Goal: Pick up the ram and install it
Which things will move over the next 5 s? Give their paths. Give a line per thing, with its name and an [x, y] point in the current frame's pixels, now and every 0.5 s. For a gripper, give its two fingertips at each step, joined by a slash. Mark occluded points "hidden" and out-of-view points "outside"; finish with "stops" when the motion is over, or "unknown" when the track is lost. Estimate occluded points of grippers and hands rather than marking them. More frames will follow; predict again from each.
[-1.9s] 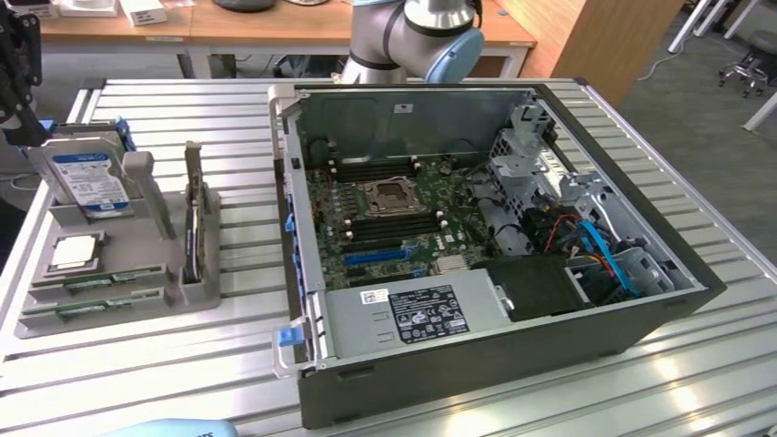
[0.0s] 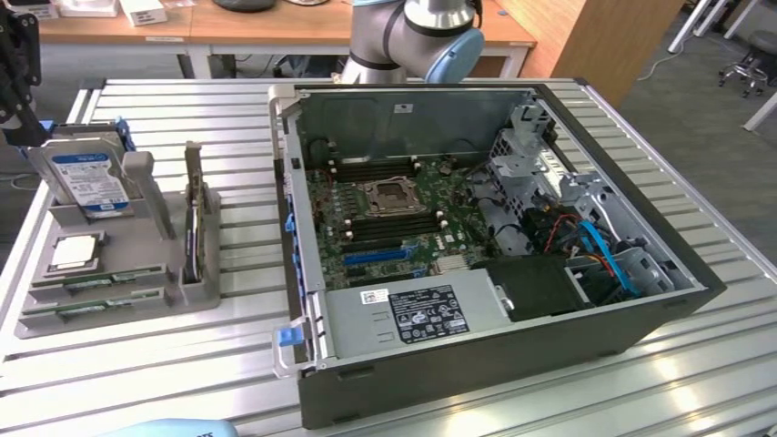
gripper: [33, 141]/[33, 141] [33, 141]/[33, 141] [33, 141]/[33, 141] [33, 141]/[33, 141] [39, 135]/[28, 148] [40, 132]/[26, 150] [44, 137]/[30, 155] [48, 144]/[34, 162] [51, 150]/[38, 168] [55, 155]/[42, 173] [58, 160]/[45, 179]

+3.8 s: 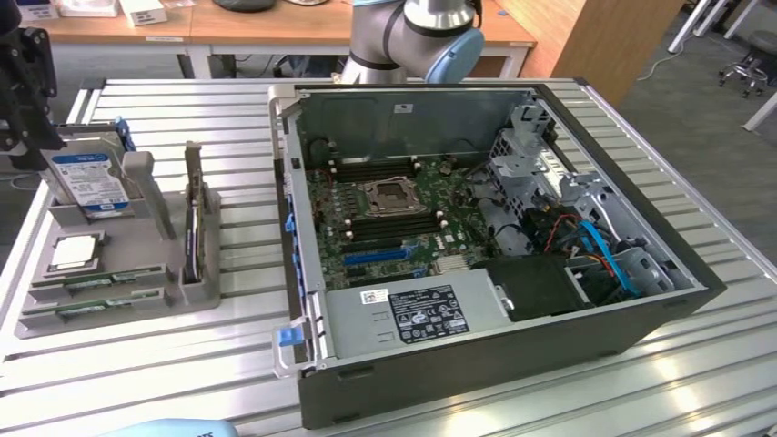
gripper: [50, 148]/[37, 166] [53, 153]/[40, 171] [57, 158]/[44, 176] [60, 164]/[47, 182] stops

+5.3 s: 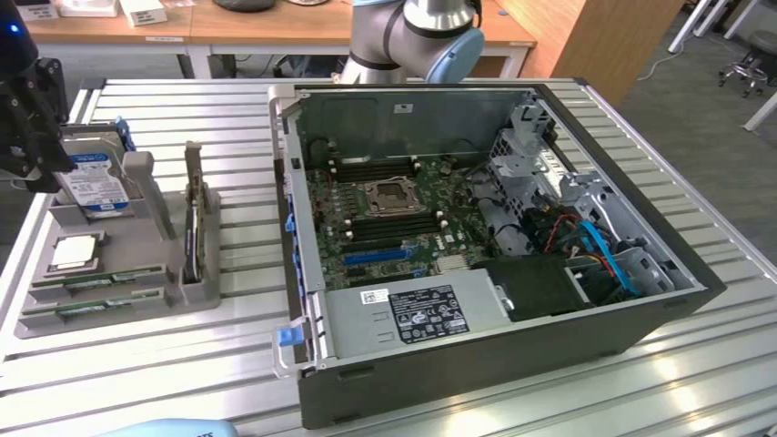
gripper: [62, 170]/[49, 189] [62, 172]/[50, 190] [64, 174]/[52, 193] [66, 177]/[54, 195] [67, 179]/[55, 197] [67, 180]/[55, 198] [67, 180]/[56, 198] [66, 182]/[55, 200] [65, 186]/[53, 205] [64, 190]/[51, 209] [62, 194]/[50, 213]

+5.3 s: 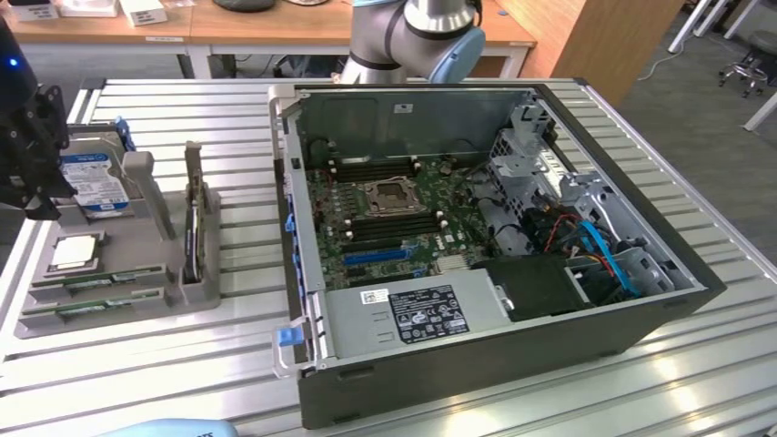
gripper: [61, 196]/[49, 216] [61, 196]/[49, 216] [61, 198]/[48, 218] [60, 199]/[48, 219] [63, 203]/[51, 223] [65, 206]/[53, 226] stops

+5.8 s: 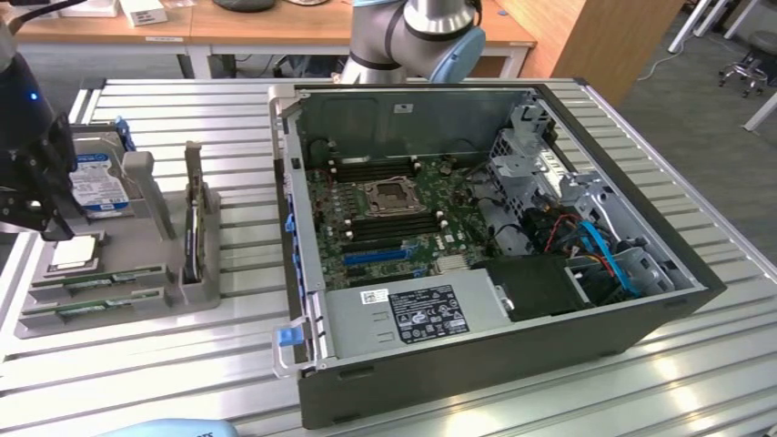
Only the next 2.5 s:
gripper: [71, 217]/[62, 237] [74, 221]/[65, 240] [76, 223]/[67, 243] [77, 226]/[68, 245] [79, 229]/[71, 248] [81, 232]/[73, 251]

